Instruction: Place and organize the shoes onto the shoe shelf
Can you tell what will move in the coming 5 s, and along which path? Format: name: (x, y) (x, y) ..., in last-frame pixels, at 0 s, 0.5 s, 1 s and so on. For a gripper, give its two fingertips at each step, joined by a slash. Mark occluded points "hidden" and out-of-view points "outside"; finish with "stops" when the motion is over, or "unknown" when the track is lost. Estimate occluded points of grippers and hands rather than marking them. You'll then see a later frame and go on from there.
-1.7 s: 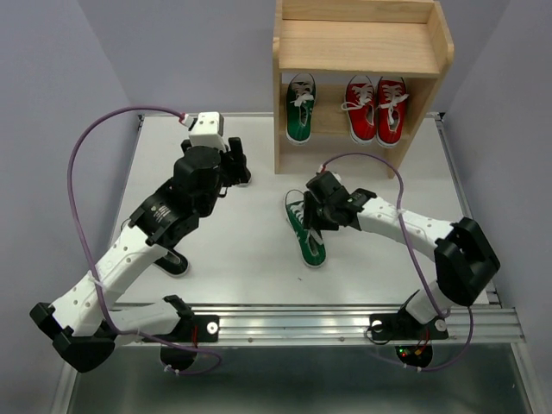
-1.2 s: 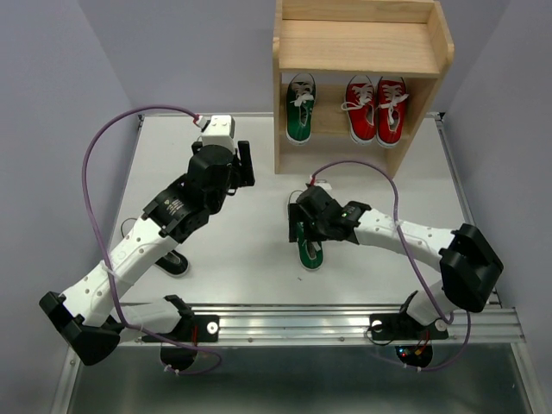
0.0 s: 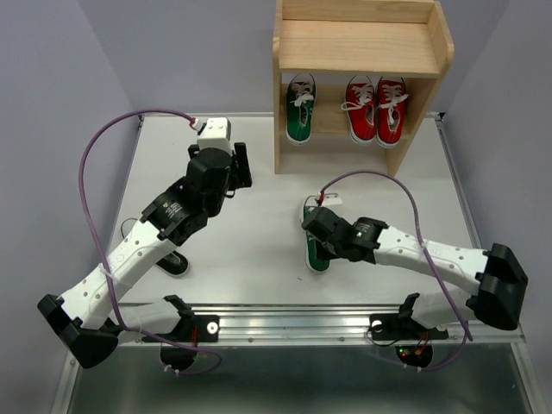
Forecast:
green sneaker: (316, 234) (333, 229) (333, 227) (324, 232) (325, 240) (324, 240) (319, 232) (311, 214) (316, 194) (320, 176) (321, 155)
robot's left gripper: (219, 163)/(246, 163) (211, 161)/(238, 158) (209, 161)/(235, 158) (212, 163)/(238, 159) (218, 165)/(244, 162) (222, 167)/(247, 165) (226, 168)/(251, 166) (226, 158)/(250, 154) (206, 152)/(229, 146) (202, 154)/(226, 149) (203, 155)/(226, 150)
robot's right gripper: (319, 250)/(319, 250) (329, 232)/(329, 232) (335, 214)/(335, 214) (311, 255)/(328, 246) (305, 253)/(336, 247) (325, 271)/(339, 269) (330, 266)/(331, 266) (322, 243)/(323, 243) (324, 229)/(326, 228) (323, 209)/(325, 209) (315, 191)/(316, 191)

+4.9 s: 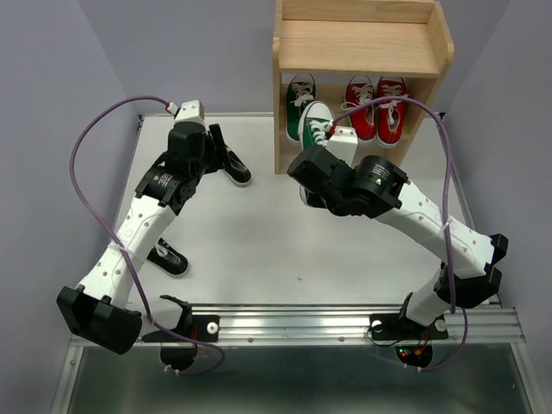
green sneaker: (317, 154) (332, 155) (338, 137) (341, 120) (328, 115) (327, 108) stops
robot's right gripper: (316, 191)/(318, 191) (328, 193)/(330, 193) (338, 172)/(340, 172) (341, 153)/(343, 153) (331, 144)/(332, 144) (327, 132)/(329, 132) (325, 132)/(335, 132) (325, 123)/(346, 126) (323, 122)/(349, 126) (334, 129)/(335, 129) (337, 128)/(338, 128)

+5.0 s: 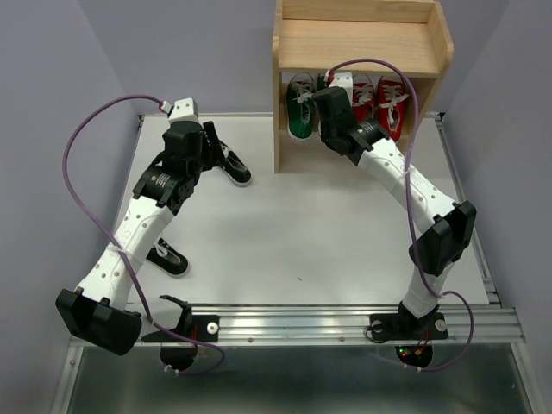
black sneaker: (156, 248) (156, 248) (156, 248) (156, 248) (156, 248) (156, 248) (156, 247) (209, 227) (250, 222) (267, 240) (267, 240)
robot's left gripper: (195, 153)/(218, 148) (195, 154)/(218, 148) (195, 154)/(218, 148) (187, 164)/(211, 156) (167, 203)/(187, 189) (147, 247)/(163, 230) (161, 253)/(167, 246) (197, 228)/(197, 228) (256, 235)/(256, 235) (262, 244)/(290, 247) (251, 261)/(279, 263)
robot's right gripper: (336, 128)/(338, 128) (333, 129)/(335, 128) (321, 126)/(338, 125) (314, 115)/(348, 118) (313, 143)/(346, 145) (311, 154)/(343, 155) (306, 158)/(337, 157) (307, 163)/(338, 162) (315, 167)/(346, 166) (318, 170)/(350, 169) (319, 169)/(351, 169)

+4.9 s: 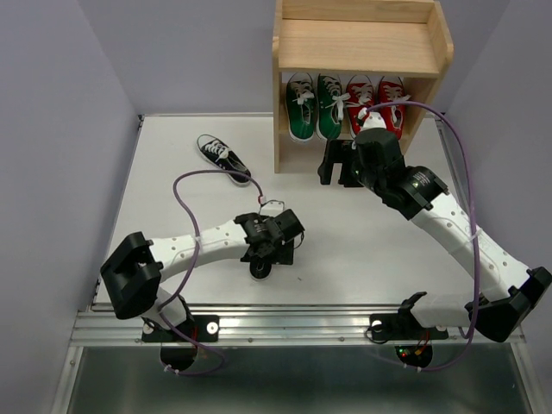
black sneaker: (267, 240) (267, 240) (272, 221) (268, 199) (274, 152) (296, 92) (299, 51) (310, 45) (308, 39) stops
robot's left gripper: (254, 258)/(283, 260) (254, 269)/(267, 270) (266, 250)/(266, 250) (254, 234)/(255, 234) (260, 196)/(260, 196) (286, 133)/(287, 133) (290, 99)/(291, 99) (298, 93)/(299, 93) (300, 79)/(301, 79) stops
robot's right gripper: (319, 169)/(351, 169) (319, 170)/(351, 169) (322, 169)/(354, 169) (336, 154)/(370, 159) (359, 137)/(394, 147) (358, 136)/(393, 147) (354, 136)/(388, 148) (351, 138)/(385, 149) (350, 139)/(383, 151) stops

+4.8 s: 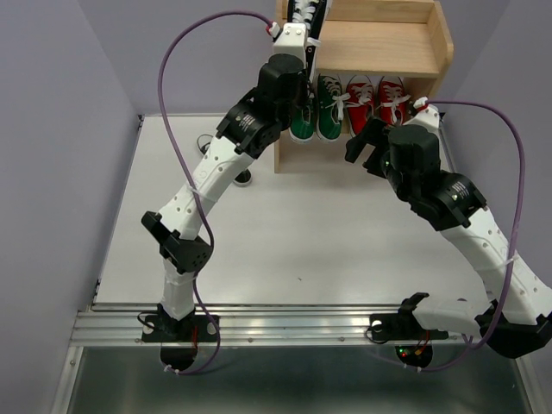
black sneaker: (304, 38) (305, 36) (310, 41) (310, 41) (310, 41) (310, 40) (309, 43) (306, 49) (304, 53) stops
robot's left gripper: (296, 79)/(297, 79) (294, 75)/(300, 75) (291, 58)/(310, 57) (285, 51)/(309, 49) (284, 57)/(311, 55) (297, 58)/(299, 58) (299, 58)/(299, 58) (304, 63)/(304, 63) (286, 62)/(318, 59) (236, 99)/(269, 89) (201, 168)/(222, 155)

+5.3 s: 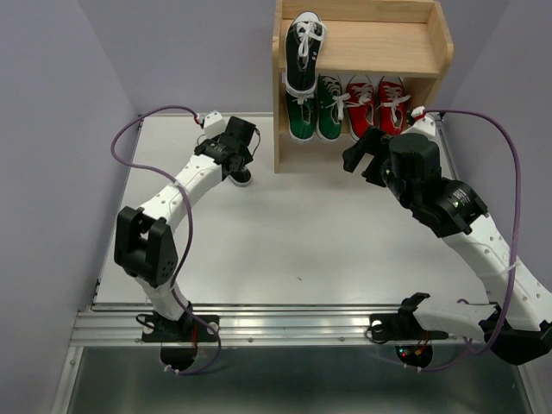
black sneaker: (224, 160) (224, 160) (240, 179) (258, 201) (269, 215) (271, 216) (271, 216) (271, 216) (272, 214) (275, 198) (277, 185)
robot's left gripper: (217, 170)/(237, 159) (225, 166)/(241, 158) (235, 171)/(235, 171) (253, 199)/(253, 199) (274, 238)/(296, 231) (231, 197)/(256, 184) (192, 192)/(215, 175) (195, 196)/(217, 179) (196, 197)/(219, 181) (180, 183)/(203, 166) (170, 180)/(193, 162)
robot's right gripper: (345, 152)/(376, 163) (344, 153)/(375, 164) (343, 153)/(374, 164) (343, 154)/(374, 165) (343, 157)/(374, 168) (315, 201)/(344, 198) (288, 237)/(312, 223) (285, 236)/(301, 225) (289, 234)/(289, 234) (298, 213)/(298, 212) (312, 188)/(313, 187)

